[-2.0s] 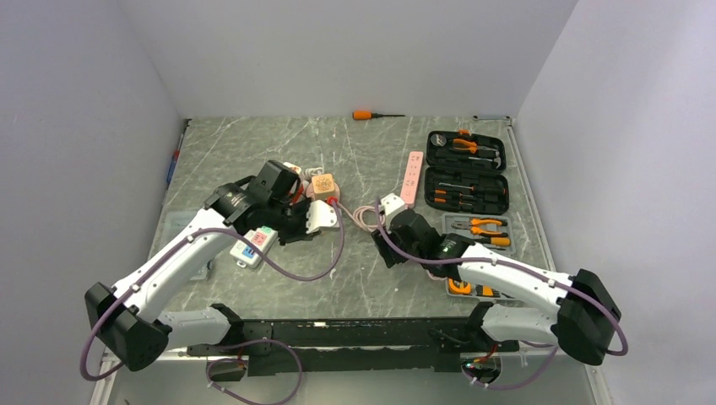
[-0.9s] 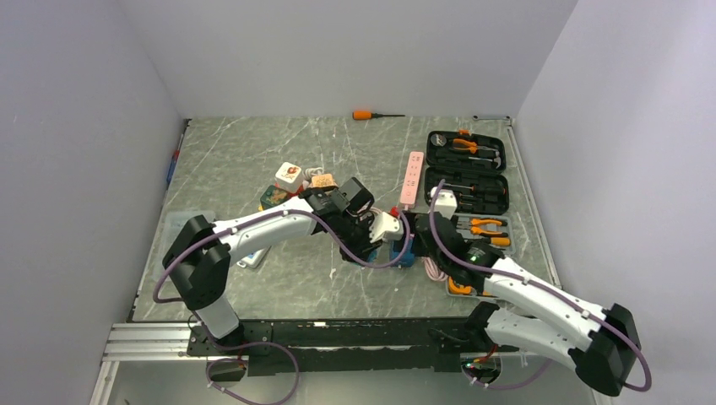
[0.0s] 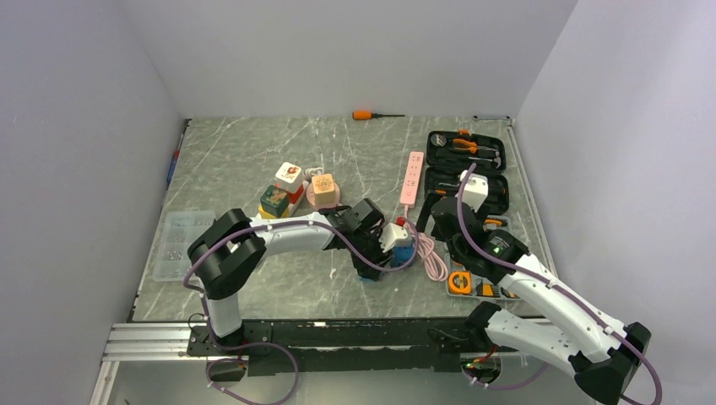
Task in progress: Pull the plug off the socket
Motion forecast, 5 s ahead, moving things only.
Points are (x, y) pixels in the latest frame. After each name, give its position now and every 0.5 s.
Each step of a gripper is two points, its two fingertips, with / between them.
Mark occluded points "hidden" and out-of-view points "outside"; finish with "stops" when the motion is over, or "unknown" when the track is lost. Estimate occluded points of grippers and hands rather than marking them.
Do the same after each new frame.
tan cube adapter: (323, 185) (323, 185) (323, 185) (323, 185) (323, 185) hidden (329, 194) (347, 205) (355, 215) stops
pink cube adapter: (323, 194) hidden (323, 194) hidden hidden hidden hidden hidden (351, 222) stops
round pink socket: (323, 197) (323, 197) (323, 197) hidden hidden hidden hidden (340, 214) (346, 225) stops
white power strip: (268, 225) (268, 225) (268, 225) (268, 225) (268, 225) (268, 225) (263, 222) (263, 216) stops
red and white cube adapters: (290, 182) (290, 182) hidden hidden (291, 182) (292, 182) (291, 185) (291, 191) (292, 197) stops
robot's left gripper: (375, 270)/(378, 280) (377, 247)/(384, 274) (319, 165)/(331, 195) (258, 176)/(281, 191) (255, 193)/(278, 205) (255, 192)/(279, 204) (250, 191)/(275, 204) (245, 193)/(269, 207) (249, 191)/(272, 206) (280, 173)/(299, 194) (318, 175)/(327, 199)
robot's right gripper: (424, 214)/(459, 222) (426, 208)/(462, 217) (424, 196)/(460, 204) (371, 198)/(404, 194) (317, 210)/(347, 196) (312, 201)/(339, 189) (325, 206)/(344, 196) (343, 219)/(360, 208) (352, 231)/(370, 221) stops

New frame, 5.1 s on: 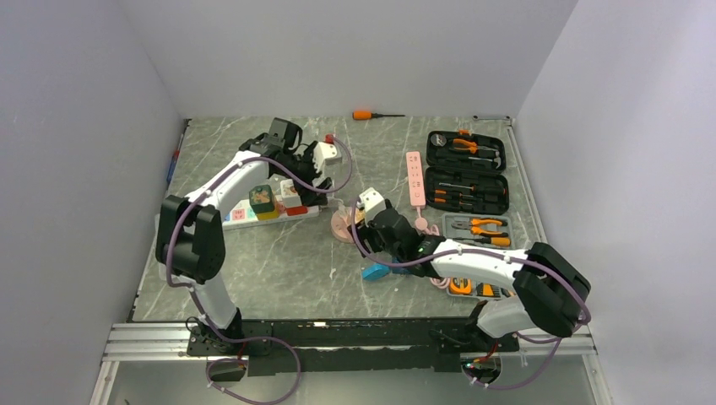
tan cube adapter: (358, 216) (358, 216) (359, 219) (363, 223) (369, 220) (367, 201) (366, 204) (363, 212) stops
red and white cube adapters: (292, 198) (293, 198) (293, 198) (290, 202) (287, 205) (282, 200) (282, 202) (281, 206) (281, 206) (281, 207) (275, 205)
robot's left gripper: (321, 178)/(328, 203) (338, 187)/(337, 212) (342, 201)/(338, 220) (337, 214)/(337, 214) (332, 213)/(332, 214) (327, 204)/(327, 204) (328, 211)/(330, 214) (326, 224)/(330, 238) (322, 218)/(324, 241) (323, 221)/(324, 228) (321, 226)/(322, 228)
robot's right gripper: (357, 236)/(378, 221) (362, 232)/(384, 218) (371, 224)/(394, 214) (372, 230)/(396, 221) (377, 225)/(401, 221) (359, 219)/(385, 215) (359, 232)/(387, 228) (361, 229)/(390, 226) (368, 228)/(397, 227) (372, 229)/(400, 228) (372, 232)/(401, 232)

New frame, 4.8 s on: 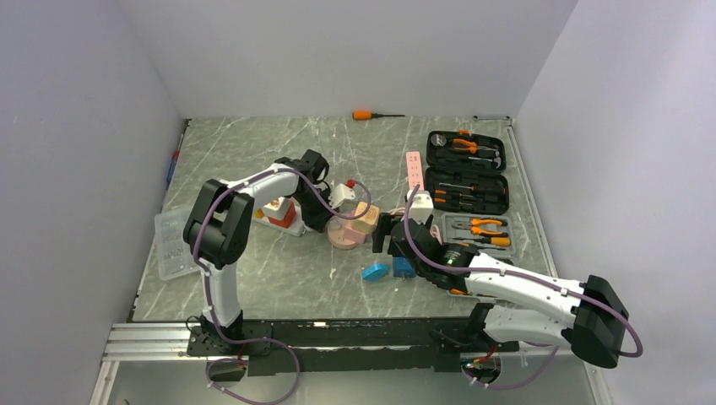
tan cube adapter: (366, 218) (365, 201) hidden hidden (364, 176) (363, 176) (350, 159) (340, 152) (337, 155) stops
pink cube adapter: (356, 227) (349, 202) (348, 204) (345, 193) (343, 185) (343, 185) (339, 174) stops
round pink socket: (346, 232) (332, 201) (331, 205) (329, 197) (328, 191) (327, 193) (327, 188) (331, 189) stops
white power strip: (255, 211) (248, 204) (247, 205) (247, 200) (247, 197) (245, 199) (242, 200) (244, 201) stops
red and white cube adapters: (280, 210) (265, 194) (263, 197) (263, 190) (263, 185) (261, 187) (257, 188) (260, 201) (265, 215) (268, 223) (270, 230)
yellow and green cube adapters: (254, 202) (241, 192) (239, 194) (239, 190) (239, 187) (237, 188) (234, 189) (235, 198) (237, 210) (240, 218) (242, 226)
robot's left gripper: (322, 228)/(323, 231) (316, 202)/(318, 204) (316, 206)/(318, 207) (318, 190)/(320, 190) (318, 184)/(319, 184) (316, 189)/(318, 188) (311, 189)/(313, 189) (314, 200)/(316, 201) stops
robot's right gripper: (374, 232)/(403, 232) (353, 232)/(382, 232) (339, 218)/(365, 218) (324, 218)/(346, 224) (318, 211)/(332, 225) (319, 190)/(327, 207) (328, 186)/(330, 192) (329, 189)/(332, 195) (332, 191)/(336, 196) stops

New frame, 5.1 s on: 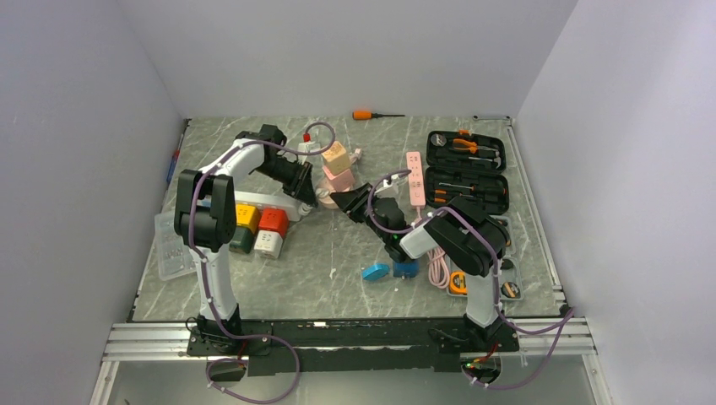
tan cube adapter: (336, 158) (336, 162) (347, 167) (346, 177) (348, 189) (347, 194) (344, 191) hidden hidden hidden hidden
pink cube adapter: (339, 177) (343, 182) (357, 186) (363, 193) (368, 201) (367, 204) (364, 199) (365, 200) (367, 200) (367, 199) hidden
round pink socket: (333, 195) (338, 199) (353, 201) (363, 210) (372, 217) (373, 218) (377, 210) hidden hidden hidden hidden
robot's left gripper: (317, 204)/(318, 205) (316, 206)/(317, 207) (312, 206)/(313, 207) (303, 193)/(317, 203) (300, 173)/(313, 194) (311, 171)/(310, 209) (339, 184)/(333, 220) (353, 184)/(352, 218) (357, 189)/(354, 222) (357, 186)/(355, 213) (357, 188)/(355, 210)
robot's right gripper: (333, 195)/(338, 199) (336, 199)/(341, 204) (353, 202)/(358, 207) (364, 211)/(371, 214) (372, 216)/(380, 219) (373, 218)/(381, 220) (370, 214)/(378, 215) stops

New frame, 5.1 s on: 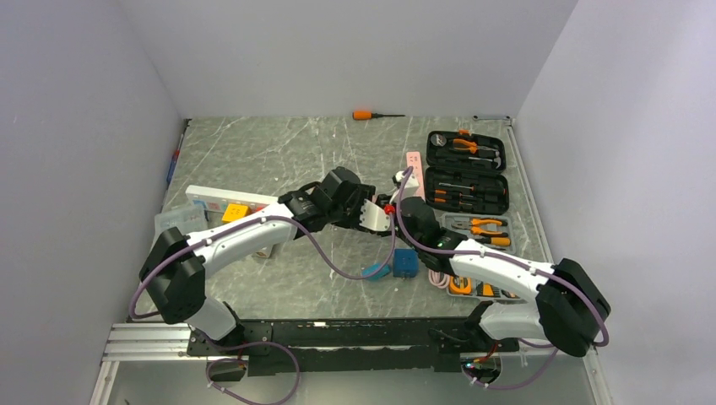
tan cube adapter: hidden hidden hidden hidden hidden hidden (302, 272) (309, 267) (289, 264) stops
round pink socket: hidden hidden hidden (389, 204) (377, 191) (378, 189) stops
robot's left gripper: (356, 189)/(353, 211) (345, 191)/(342, 213) (336, 194)/(332, 216) (329, 199)/(324, 221) (329, 234)/(319, 254) (323, 269)/(314, 289) (322, 274)/(313, 293) (340, 268)/(331, 295) (352, 243)/(346, 276) (263, 181)/(284, 213) (255, 209)/(276, 234)
robot's right gripper: (364, 213)/(373, 212) (354, 214)/(363, 213) (362, 213)/(371, 213) (387, 211)/(396, 211) (377, 192)/(384, 195) (373, 179)/(395, 189) (388, 152)/(412, 162) (396, 163)/(421, 172) (399, 168)/(425, 176) (388, 193)/(410, 196) (318, 253)/(340, 231)

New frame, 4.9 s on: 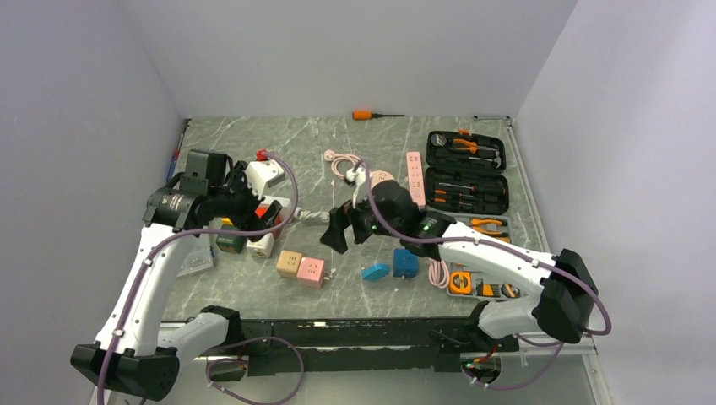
tan cube adapter: (289, 264) (289, 264) (290, 264) (290, 263) (300, 264) (312, 254) (310, 237) (304, 236) (293, 240) stops
pink cube adapter: (311, 272) hidden hidden hidden hidden (331, 269) (328, 255) (324, 253) (311, 251) stops
robot's left gripper: (254, 200)/(275, 227) (256, 224)/(275, 251) (257, 227)/(274, 259) (255, 221)/(273, 252) (257, 219)/(274, 251) (263, 221)/(278, 252) (267, 215)/(271, 252) (285, 222)/(280, 251) (301, 224)/(292, 252) (299, 225)/(295, 242) (303, 226)/(298, 245)
robot's right gripper: (322, 238)/(345, 220) (312, 285)/(327, 255) (309, 286)/(321, 256) (306, 283)/(313, 264) (316, 287)/(324, 267) (328, 280)/(339, 261) (327, 261)/(339, 244) (320, 262)/(331, 245) (307, 261)/(318, 244) (303, 263)/(314, 246) (308, 267)/(319, 250)

